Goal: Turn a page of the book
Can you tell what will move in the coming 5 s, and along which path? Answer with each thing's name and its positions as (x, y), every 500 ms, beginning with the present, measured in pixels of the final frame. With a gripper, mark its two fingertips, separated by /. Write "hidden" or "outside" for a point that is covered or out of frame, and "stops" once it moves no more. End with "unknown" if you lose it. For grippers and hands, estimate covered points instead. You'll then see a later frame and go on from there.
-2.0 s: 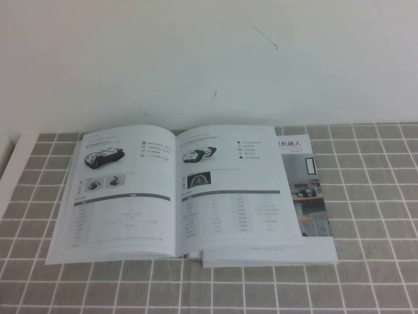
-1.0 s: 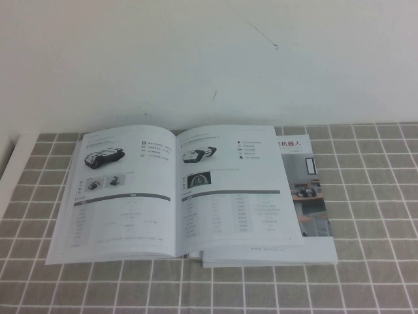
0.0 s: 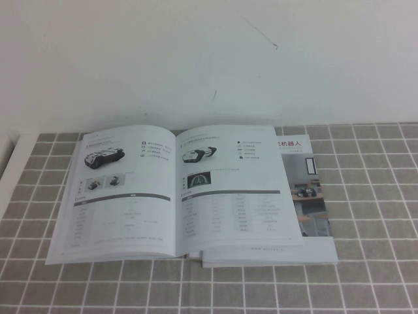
robot's left gripper: outside outside outside outside outside (77, 192)/(77, 192) (97, 206)/(97, 206) (101, 223)/(101, 223) (102, 223)/(102, 223) (105, 223)/(105, 223) (106, 223)/(106, 223)
robot's right gripper: outside outside outside outside outside (372, 195)/(377, 193) (321, 173)/(332, 171) (278, 198)/(289, 195) (284, 212)/(296, 210) (277, 208)/(289, 207) (281, 208)/(293, 206)

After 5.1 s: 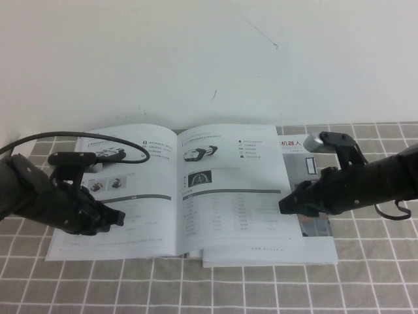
robot's right gripper: (281, 209)/(293, 208) (278, 211)/(290, 211) (278, 192)/(290, 191) (282, 209)/(294, 208) (279, 209)/(291, 208) (273, 204)/(285, 204) (275, 201)/(287, 201) (281, 208)/(293, 207) (278, 210)/(291, 210) (272, 205)/(284, 206) (265, 183)/(276, 184)

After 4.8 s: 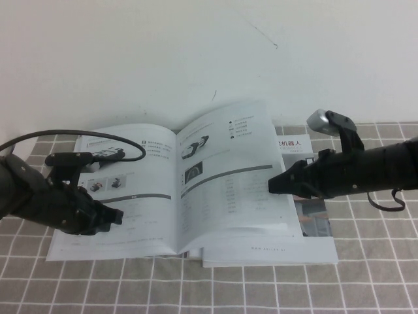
open white book: (177, 186) (178, 183) (177, 182) (177, 180) (176, 178) (176, 177) (178, 181) (178, 186) (178, 190) (184, 195) (186, 196)
closed booklet with photo cover: (263, 200) (263, 200) (263, 200) (263, 200) (263, 200) (263, 200) (263, 200) (263, 200) (263, 200) (272, 200) (274, 200)
robot's left gripper: (111, 228)/(111, 228) (111, 227)/(111, 227) (112, 227)/(112, 227) (113, 227)/(113, 227) (123, 187)/(123, 187) (115, 72)/(115, 72) (143, 142)/(143, 142) (158, 170)/(158, 170) (142, 184)/(142, 184) (116, 219)/(116, 219) (71, 164)/(71, 164)
robot's right gripper: (270, 187)/(281, 188) (251, 167)/(258, 168) (188, 176)/(197, 171) (180, 190)/(190, 183) (184, 188)/(195, 182) (187, 186)/(198, 181) (228, 174)/(241, 168) (286, 128)/(305, 125) (251, 186)/(255, 184) (280, 223)/(284, 221) (313, 135)/(317, 132)

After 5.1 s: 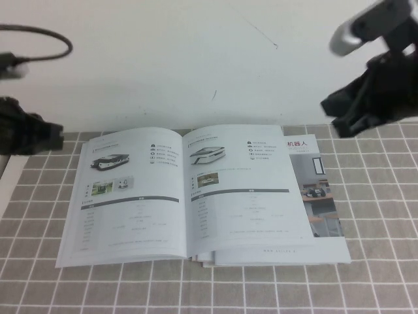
robot's left gripper: (59, 136)/(59, 136) outside outside outside outside outside outside outside stops
robot's right gripper: (329, 102)/(334, 98) outside outside outside outside outside outside outside outside outside outside

